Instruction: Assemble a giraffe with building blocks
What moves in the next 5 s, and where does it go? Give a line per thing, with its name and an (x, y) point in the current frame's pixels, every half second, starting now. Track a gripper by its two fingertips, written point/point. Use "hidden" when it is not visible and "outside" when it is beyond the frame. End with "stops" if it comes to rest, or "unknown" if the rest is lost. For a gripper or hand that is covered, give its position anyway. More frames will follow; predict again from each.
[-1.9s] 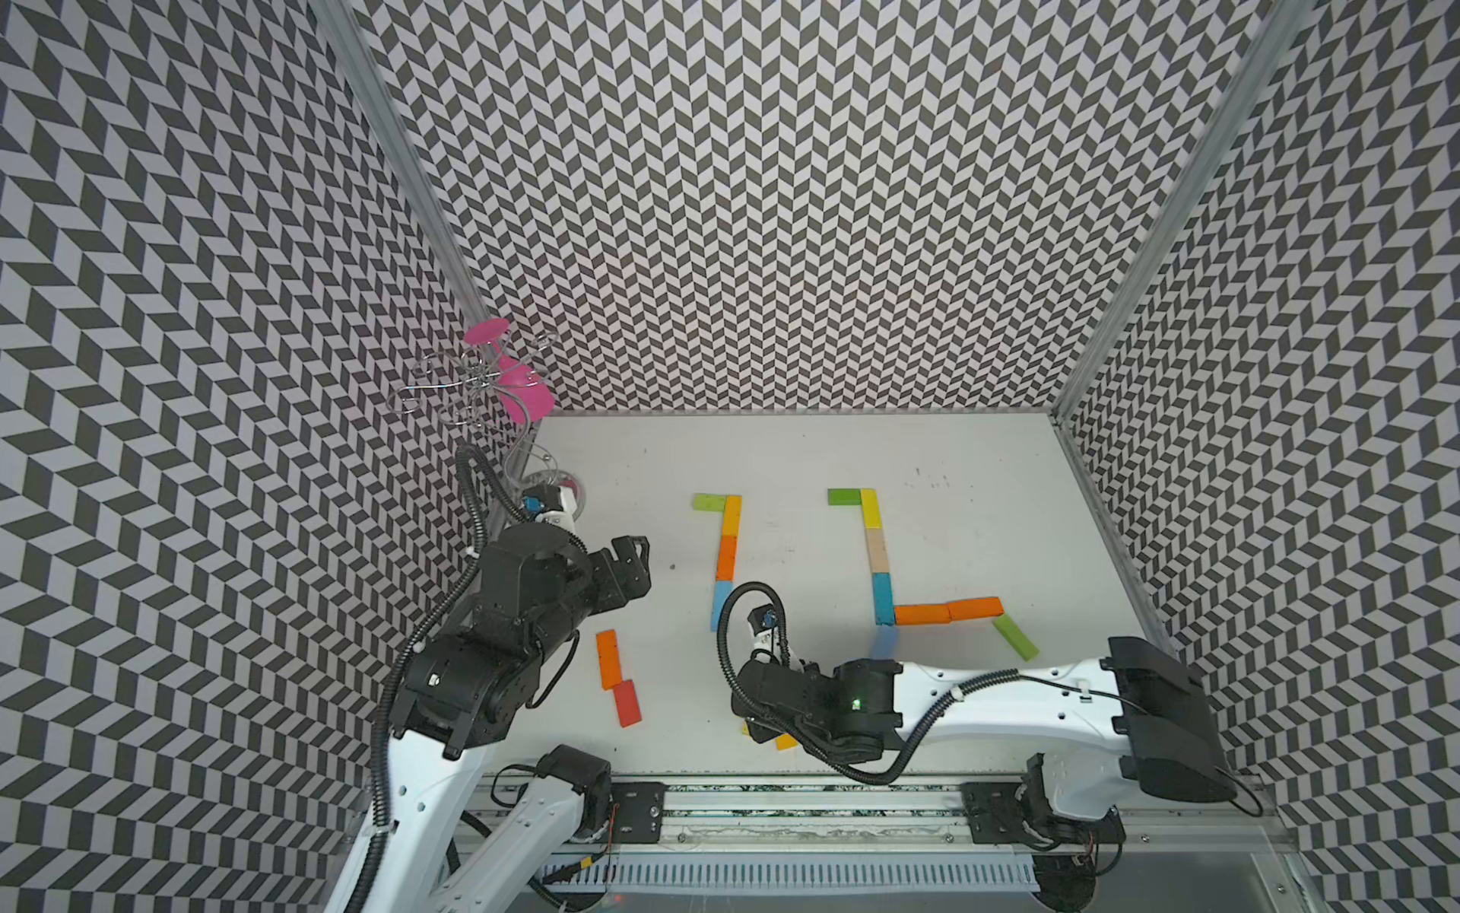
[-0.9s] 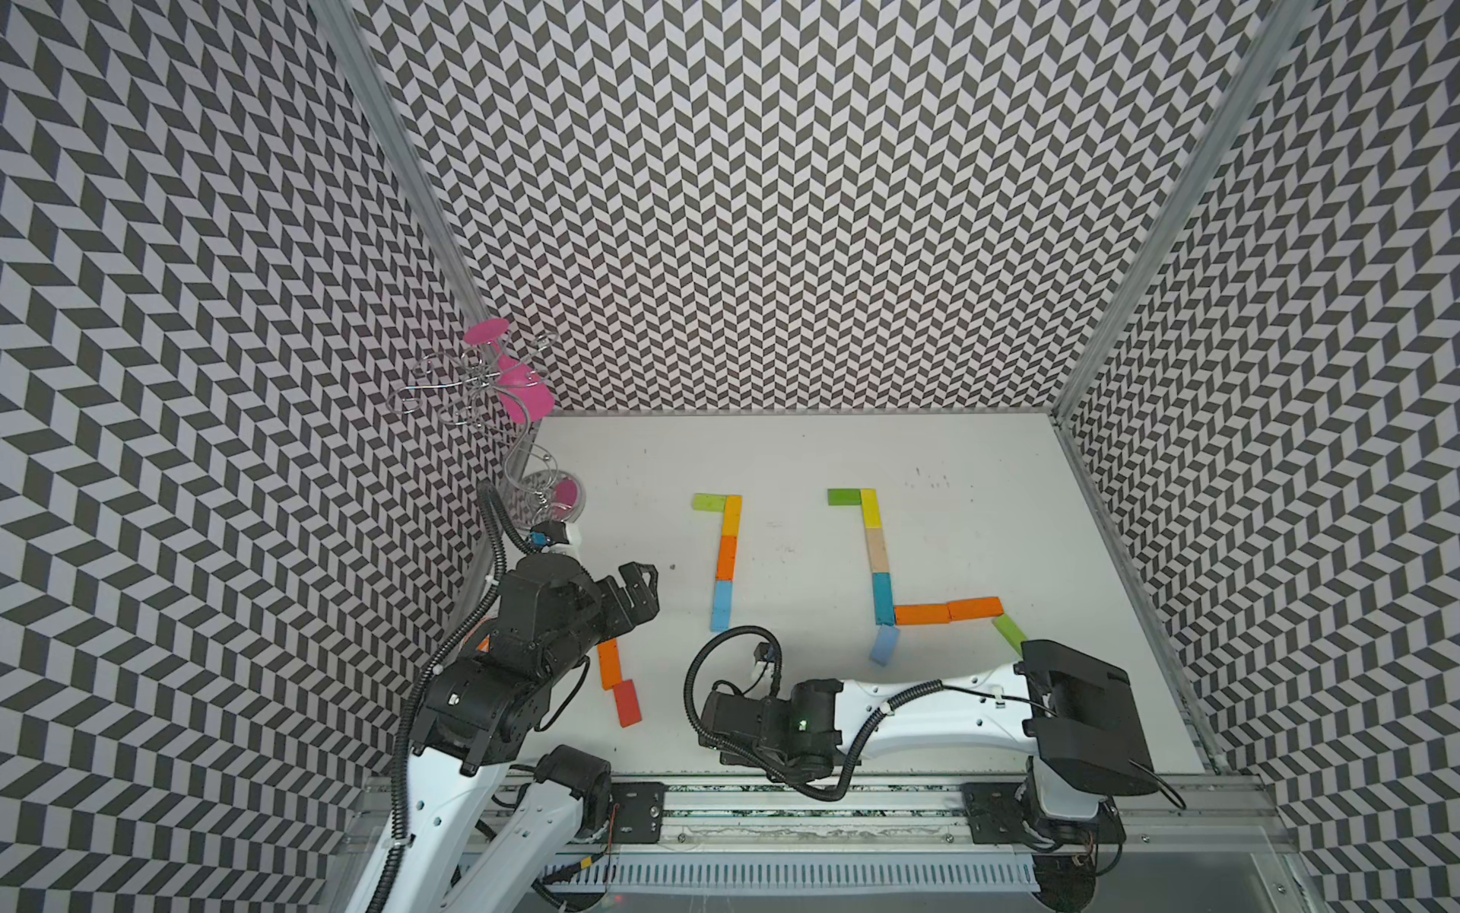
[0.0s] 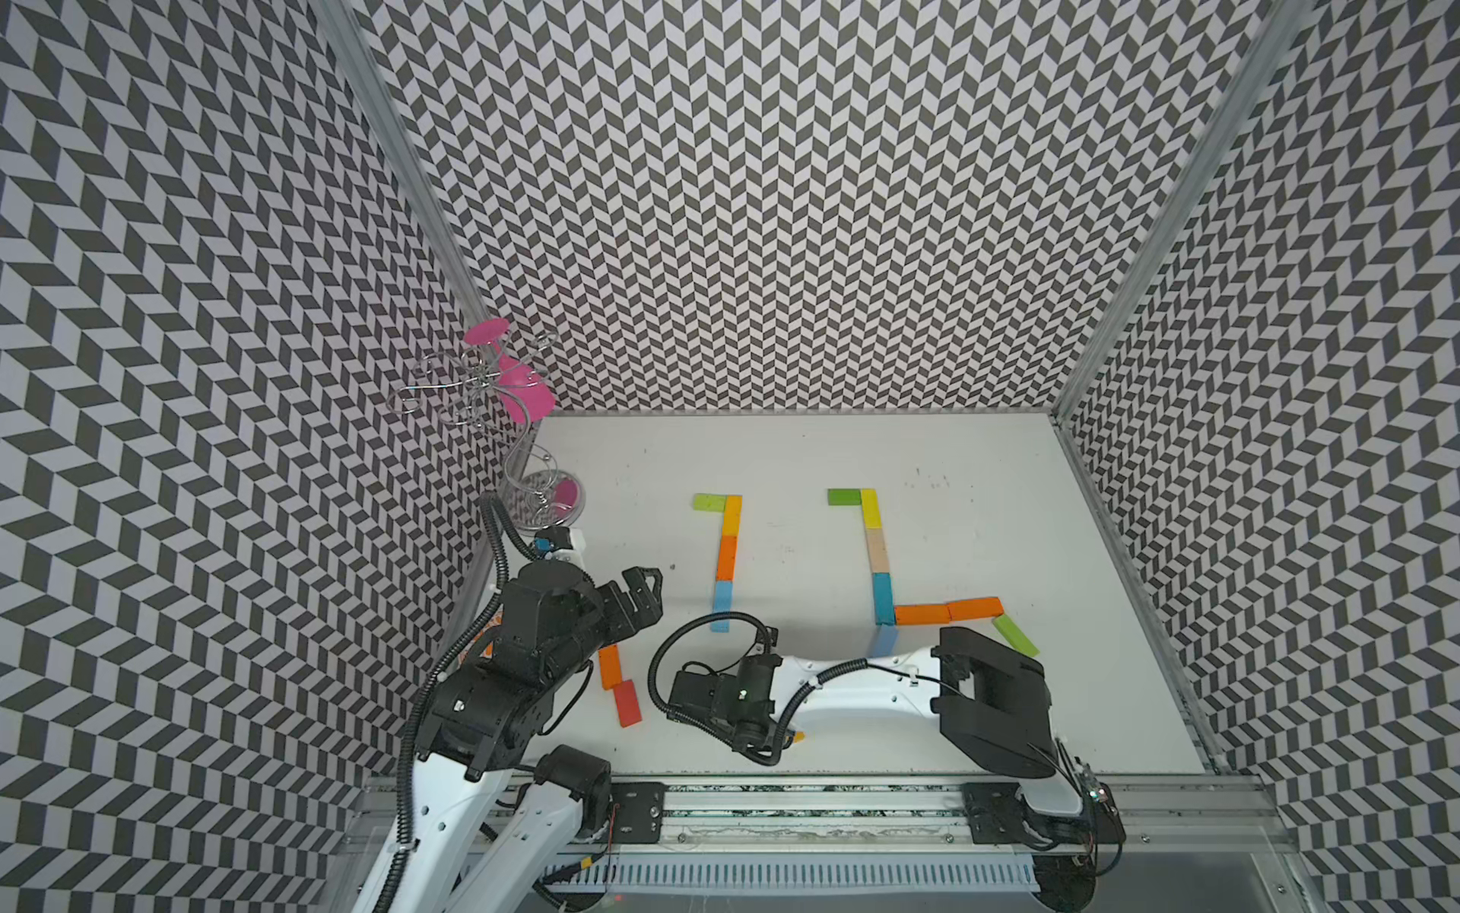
left gripper: (662, 573)/(662, 614) (659, 571)/(662, 612) (669, 577)/(671, 615) (683, 591)/(682, 624) (694, 613)/(688, 644) stops
right gripper: (705, 717)/(732, 714) (696, 714)/(723, 712) (743, 648)/(764, 639) (761, 635)/(772, 618) (762, 645)/(769, 624) (763, 645)/(769, 624) (762, 641)/(766, 621) (760, 639)/(763, 619) stops

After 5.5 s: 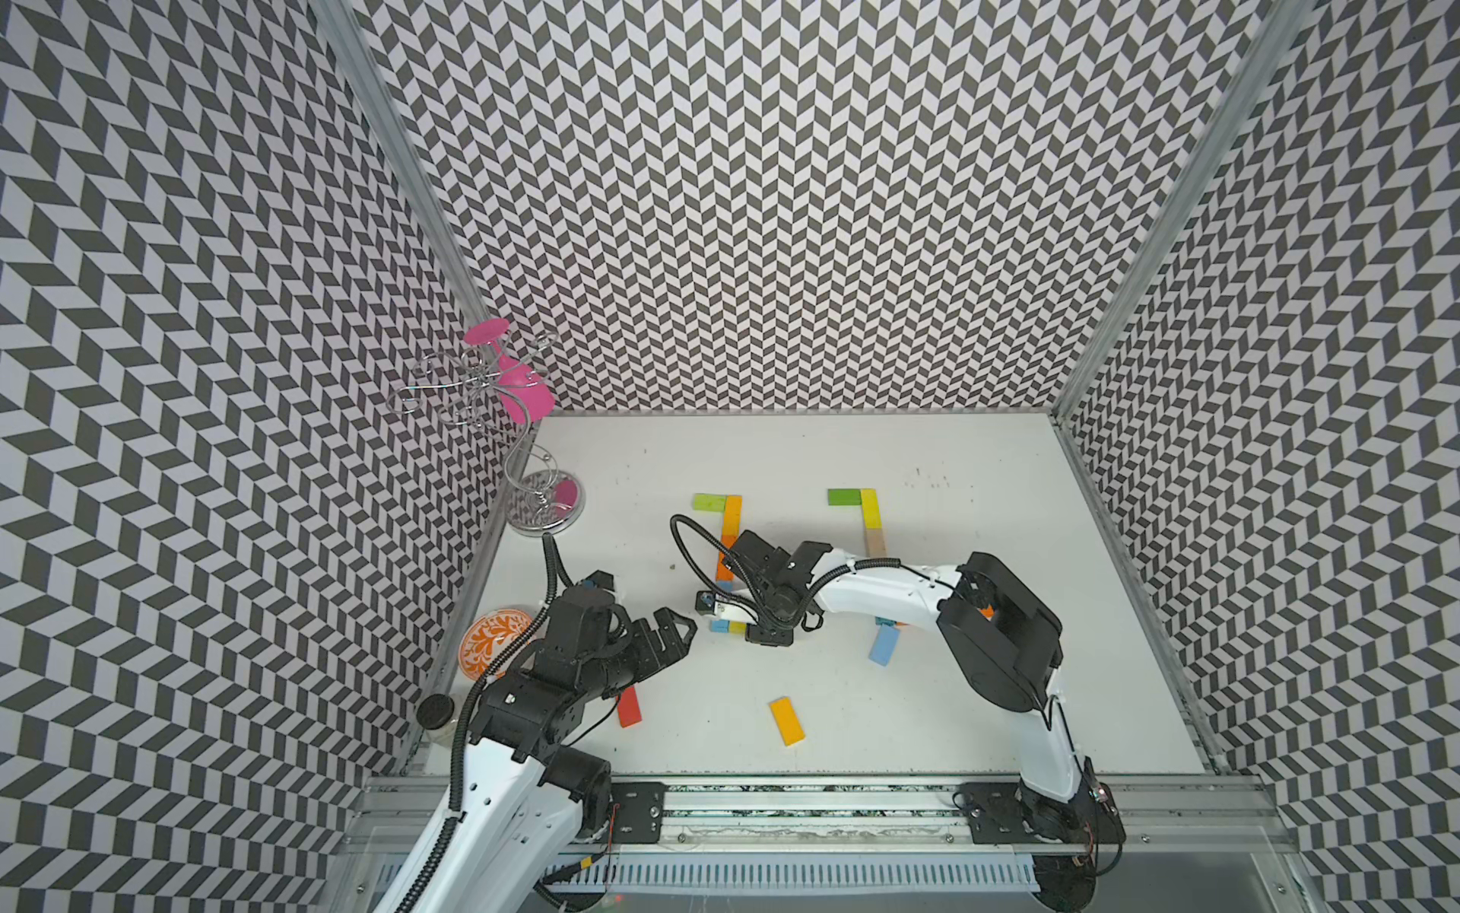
orange block: hidden hidden (609, 660) (609, 660) (612, 657) (623, 647) (633, 636) (640, 628) (646, 626) (652, 635) (727, 593)
left gripper: (696, 621)/(689, 653) (673, 624)/(648, 656) (650, 627)/(608, 659) (636, 641)/(591, 669) (628, 651)/(594, 669) (632, 642)/(611, 658) (641, 630)/(622, 647) (650, 623)/(628, 636) (658, 622)/(635, 633) (666, 632)/(641, 639) (740, 596)/(715, 592)
right gripper: (755, 637)/(757, 612) (764, 638)/(771, 603) (774, 639)/(784, 595) (777, 648)/(799, 601) (781, 650)/(807, 602) (781, 651)/(806, 602) (782, 652)/(808, 603) (785, 649)/(812, 603) (793, 646)/(820, 601) (808, 641)/(833, 598) (901, 620)/(930, 583)

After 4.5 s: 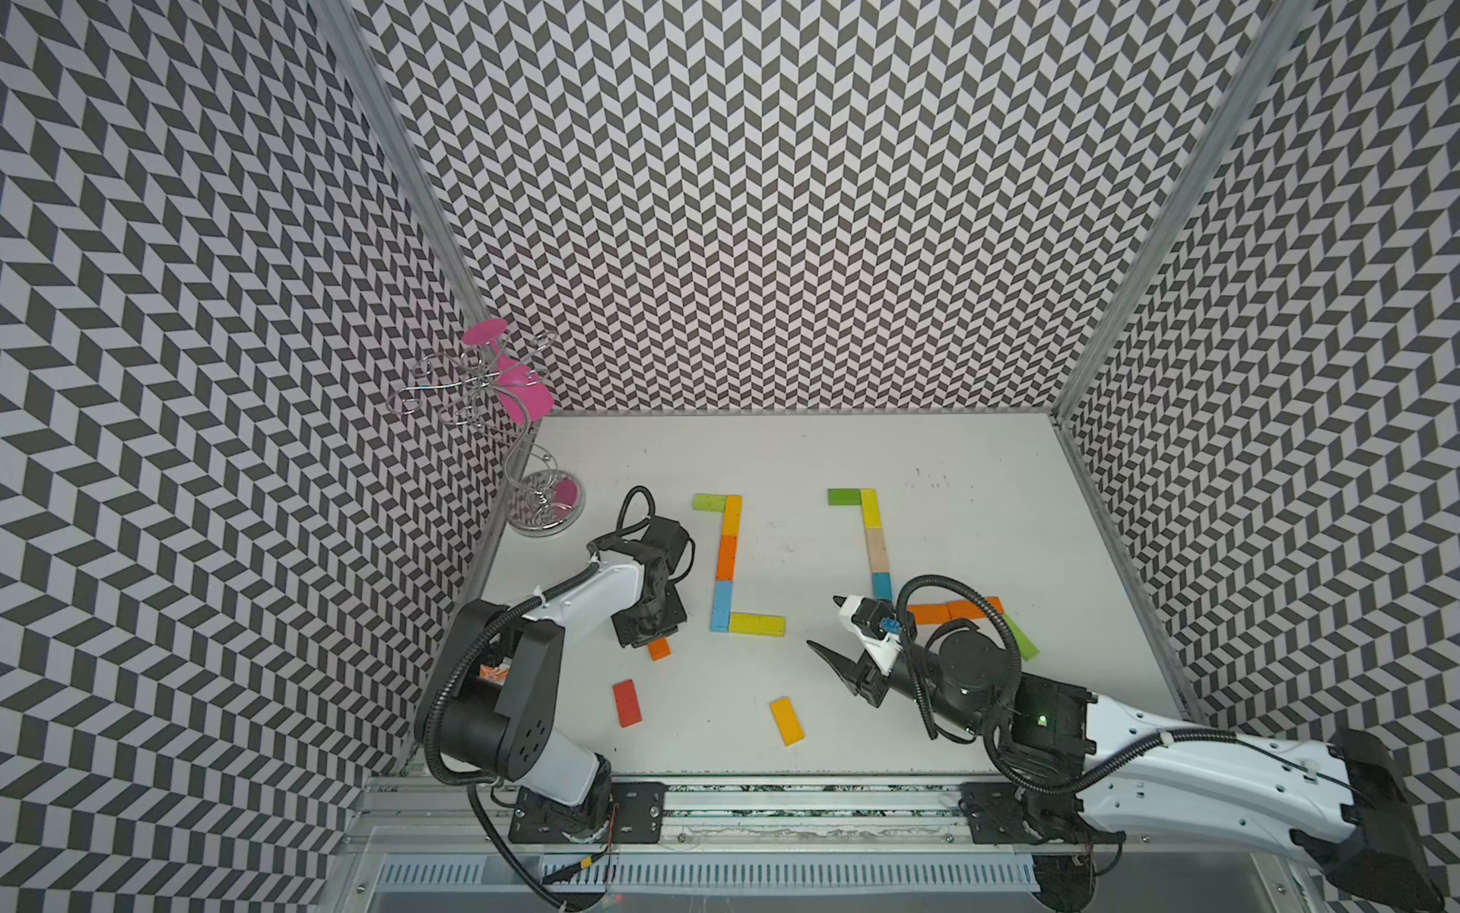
orange block: (652, 635) (727, 593) (803, 601) (819, 616) (819, 621) stops
left gripper: (666, 632)/(641, 639) (740, 596)/(715, 592) (812, 611)/(798, 595) (824, 627)/(814, 607) (826, 635)/(814, 609) (794, 590)/(774, 574) (732, 555)/(707, 548) (734, 576)/(710, 590) (736, 597)/(713, 632) (737, 609)/(714, 657) (737, 609)/(714, 657)
right gripper: (808, 641)/(833, 598) (901, 620)/(930, 583) (958, 602)/(989, 571) (965, 598)/(999, 568) (960, 598)/(997, 568) (905, 612)/(942, 566) (846, 630)/(874, 573) (837, 634)/(854, 588) (827, 639)/(835, 603) (821, 640)/(824, 614) (821, 640)/(826, 617)

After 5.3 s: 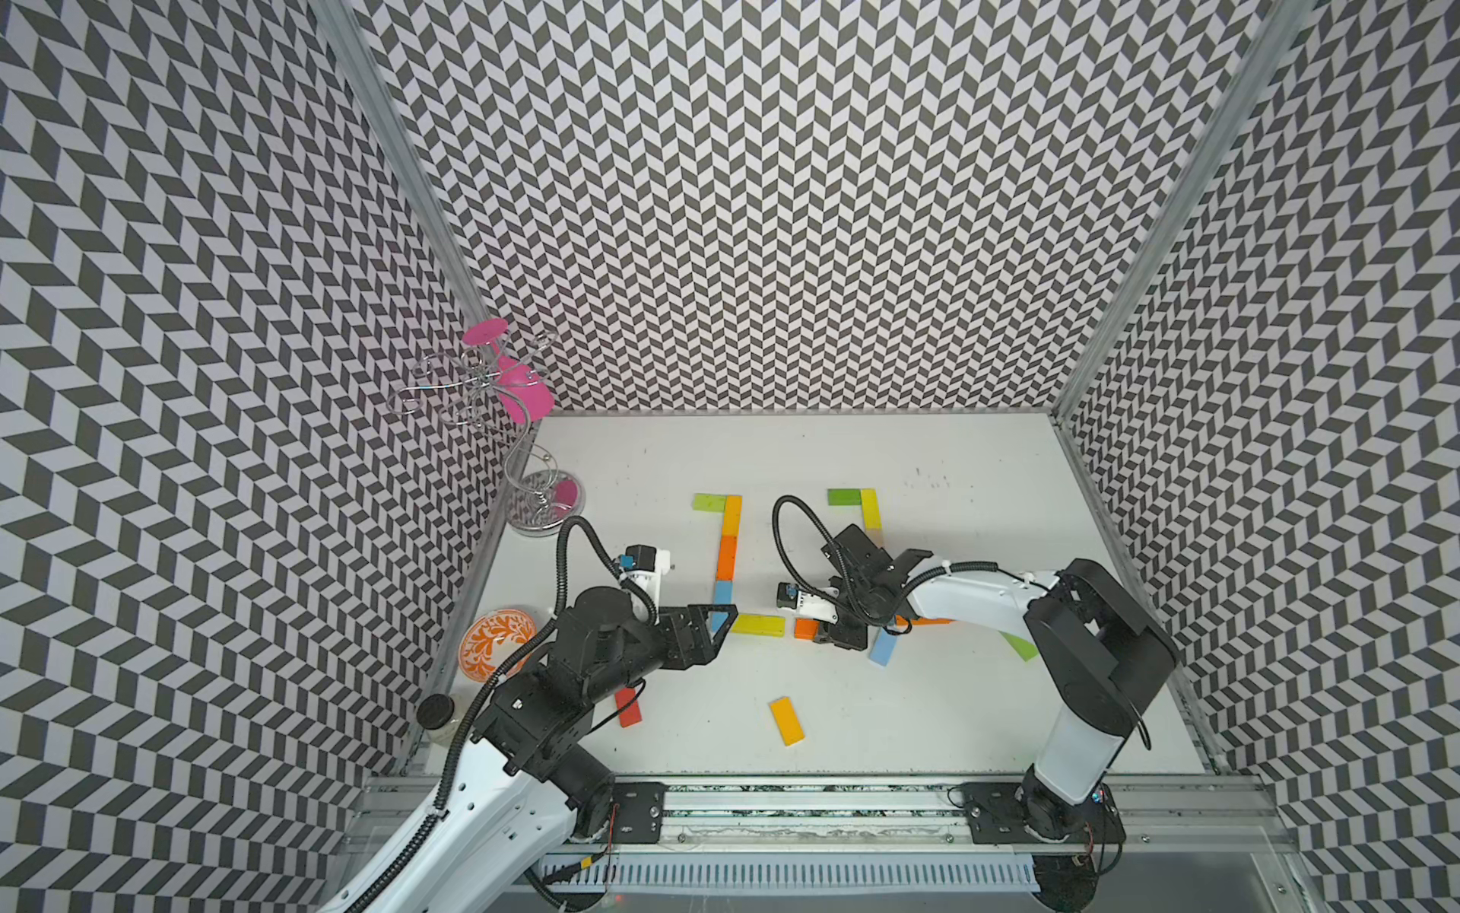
left gripper: (737, 609)/(714, 657) (737, 609)/(714, 657) (737, 609)/(714, 657) (737, 609)/(714, 657) (717, 614)/(703, 656) (698, 619)/(691, 655) (664, 679)/(618, 705) (648, 697)/(606, 715) (663, 698)/(628, 708) (685, 697)/(654, 700) (707, 696)/(680, 692)
right gripper: (821, 641)/(826, 619) (814, 644)/(819, 621) (810, 641)/(814, 619) (808, 641)/(812, 616) (809, 630)/(816, 592) (810, 619)/(819, 568) (818, 652)/(832, 596) (814, 665)/(827, 608) (808, 670)/(821, 613) (802, 674)/(816, 617) (796, 678)/(810, 621)

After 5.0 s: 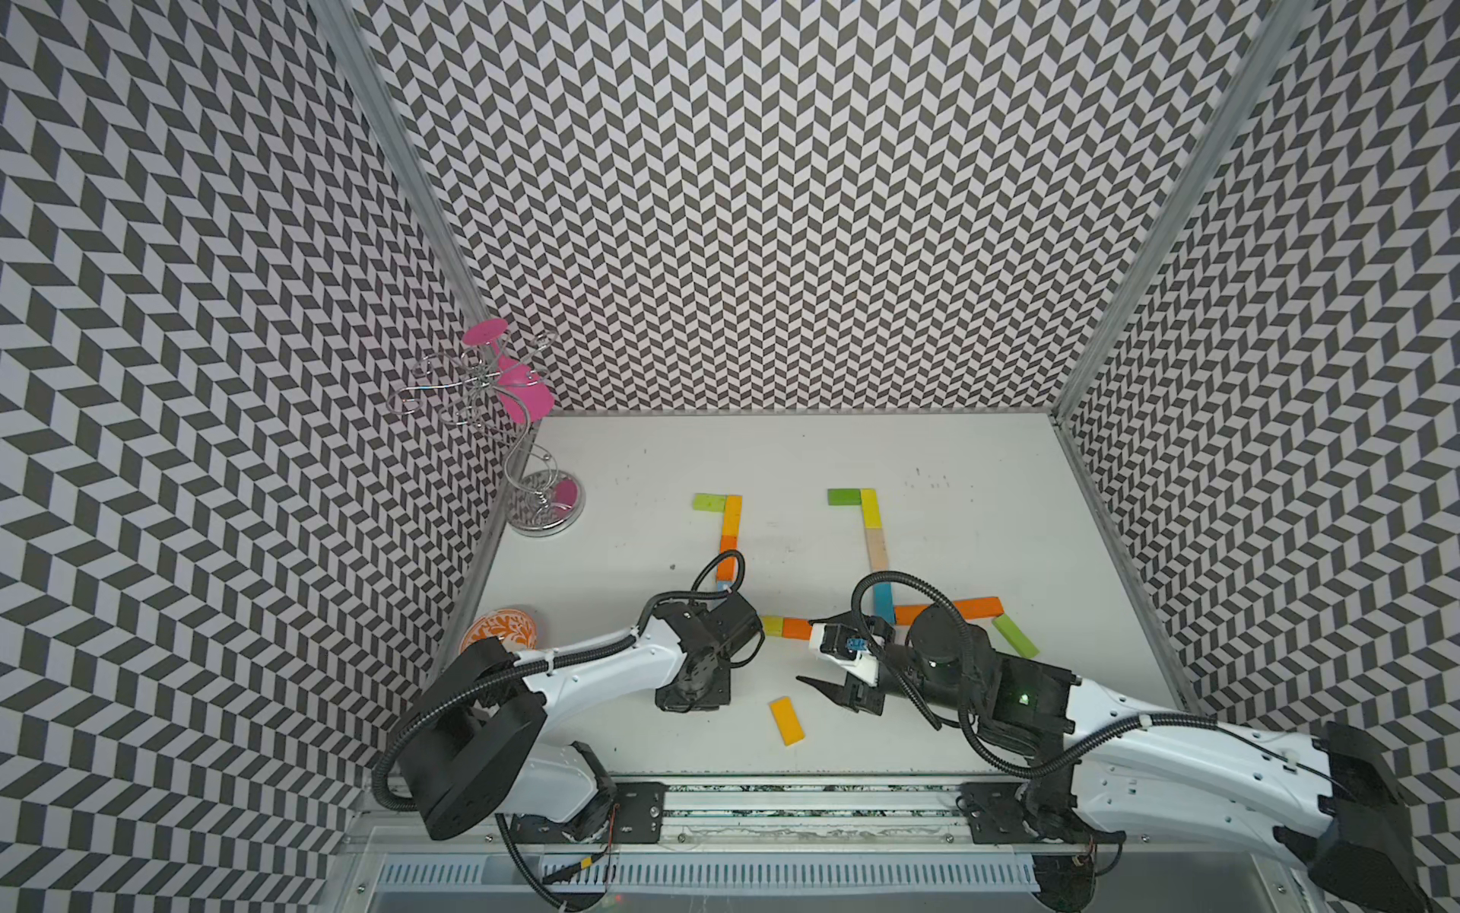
red block: hidden hidden (711, 679) (709, 673) (709, 662) (710, 654) stops
left gripper: (707, 696)/(680, 692) (717, 691)/(690, 684) (725, 686)/(698, 677) (723, 680)/(696, 671) (723, 669)/(696, 660) (724, 661)/(696, 652) (725, 655)/(698, 646) (727, 653)/(696, 644) (735, 647)/(696, 636) (735, 598)/(715, 619) (730, 582)/(715, 631)
right gripper: (796, 678)/(810, 621) (792, 679)/(806, 622) (788, 680)/(802, 623) (784, 678)/(798, 621) (782, 680)/(796, 623) (782, 680)/(796, 623) (782, 680)/(796, 623) (781, 680)/(794, 623) (785, 673)/(800, 614) (799, 650)/(826, 604) (791, 696)/(828, 677)

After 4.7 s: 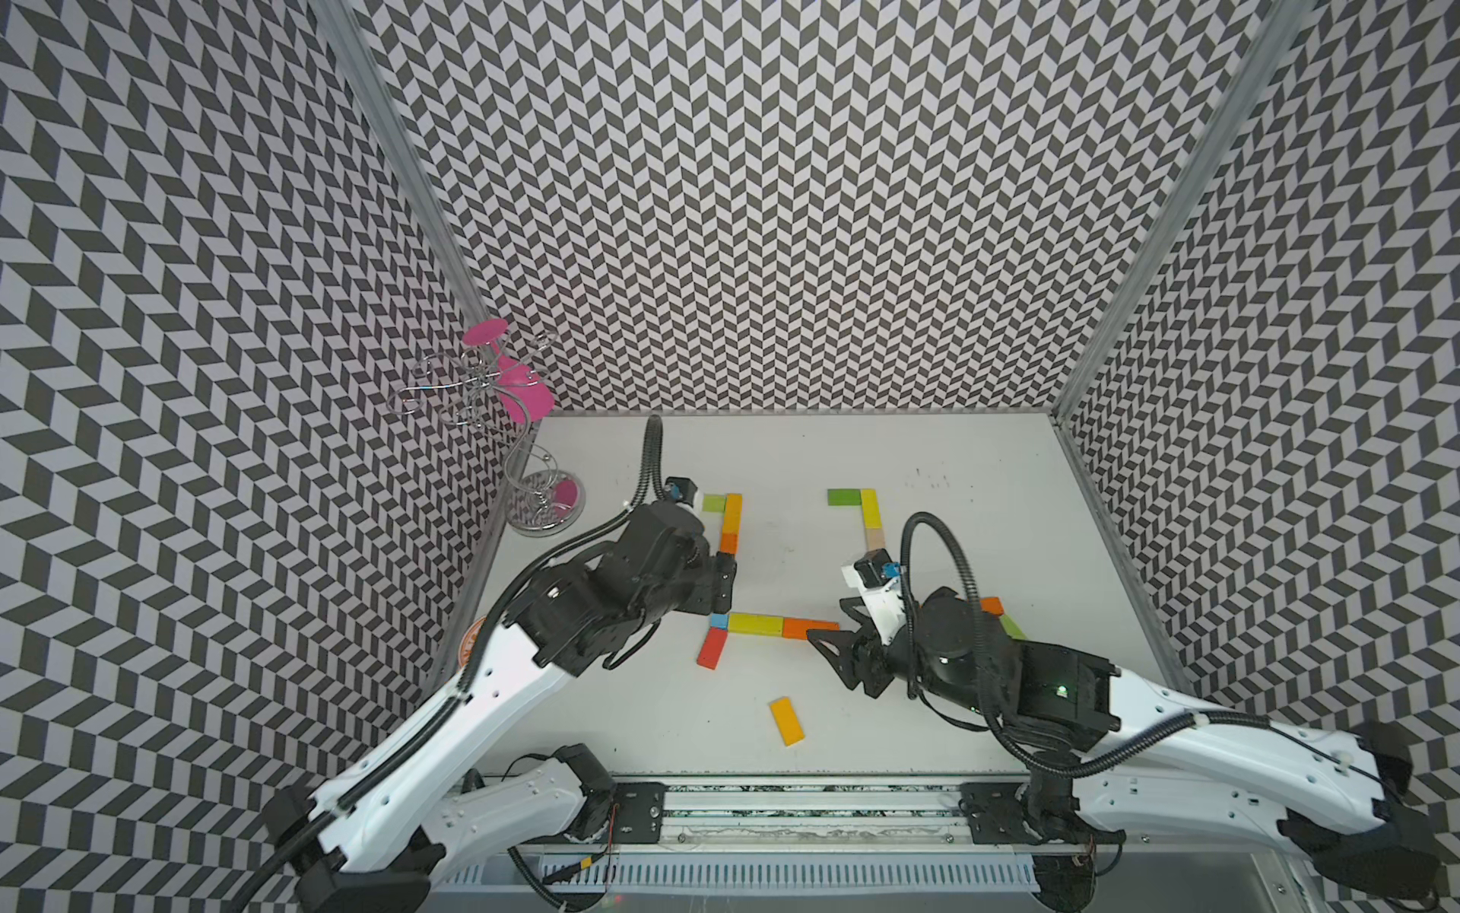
amber block: (787, 721) (787, 721) hidden hidden hidden hidden hidden (833, 680) (835, 671) stops
left gripper: (732, 568)/(728, 609) (728, 591)/(707, 646) (726, 602)/(704, 659) (725, 607)/(703, 664) (731, 605)/(708, 662) stops
right gripper: (808, 637)/(842, 600) (780, 735)/(819, 728) (768, 733)/(808, 726) (771, 731)/(802, 724) (804, 701)/(832, 696) (814, 690)/(841, 686) (816, 686)/(843, 682) (819, 680)/(846, 678) (821, 671)/(849, 669) stops

